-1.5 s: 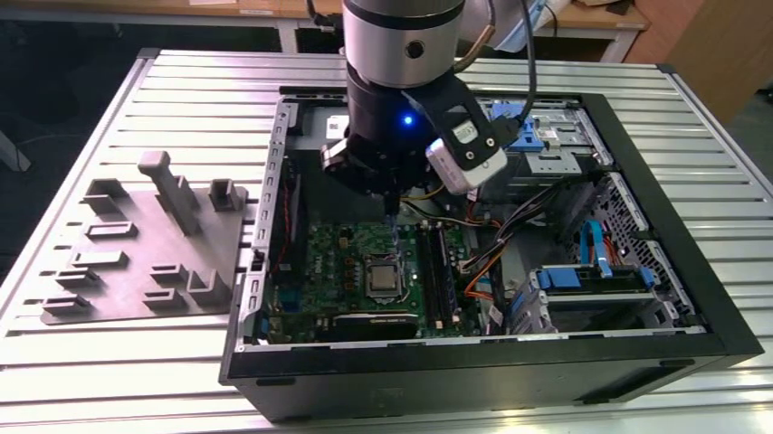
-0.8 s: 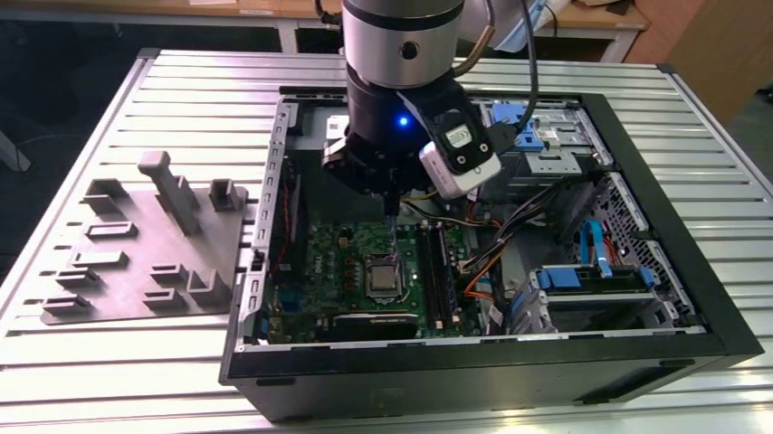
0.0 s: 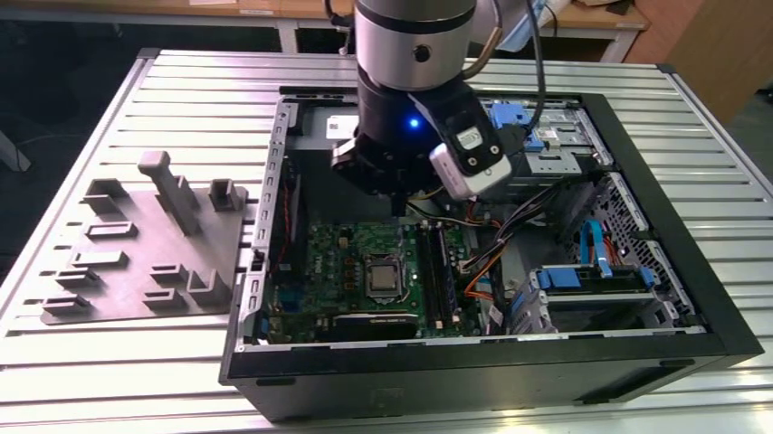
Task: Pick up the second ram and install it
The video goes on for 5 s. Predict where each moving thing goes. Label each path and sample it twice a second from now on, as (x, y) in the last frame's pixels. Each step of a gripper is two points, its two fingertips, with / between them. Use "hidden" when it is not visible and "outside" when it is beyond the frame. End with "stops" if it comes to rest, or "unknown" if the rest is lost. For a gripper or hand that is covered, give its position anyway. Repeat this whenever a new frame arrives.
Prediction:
RAM stick: (401, 246) (411, 249) (421, 252) (431, 255) (441, 257) (443, 260) stops
gripper: (402, 216)/(400, 216) (413, 217)/(411, 217) (425, 218)/(424, 218) (429, 218)/(427, 218) (438, 221)/(436, 221) (438, 225)/(436, 225) (438, 226)/(436, 226) (438, 227)/(436, 227) (437, 229)/(436, 229) (437, 232)/(435, 232) (436, 236)/(435, 236)

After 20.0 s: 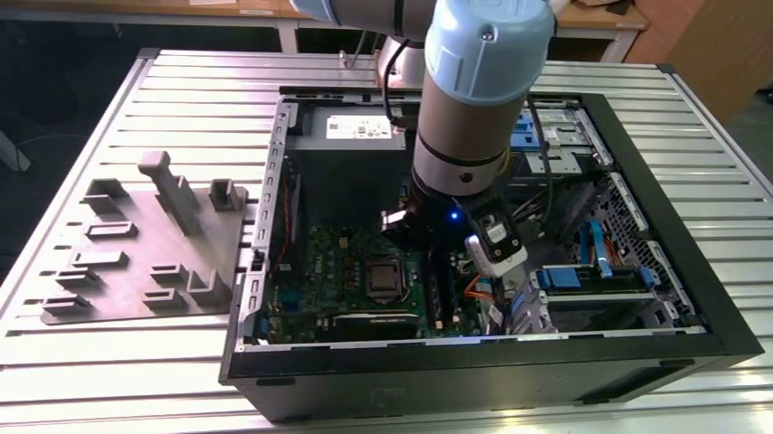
gripper: (436, 265)/(430, 265) (440, 263)/(428, 263) (441, 256)/(429, 257) (442, 255)/(429, 255) (441, 255)/(430, 255) (436, 255)/(436, 255) (436, 255)/(436, 255) (436, 255)/(436, 255) (435, 253)/(435, 253) (434, 248)/(434, 248) (433, 243)/(433, 243)

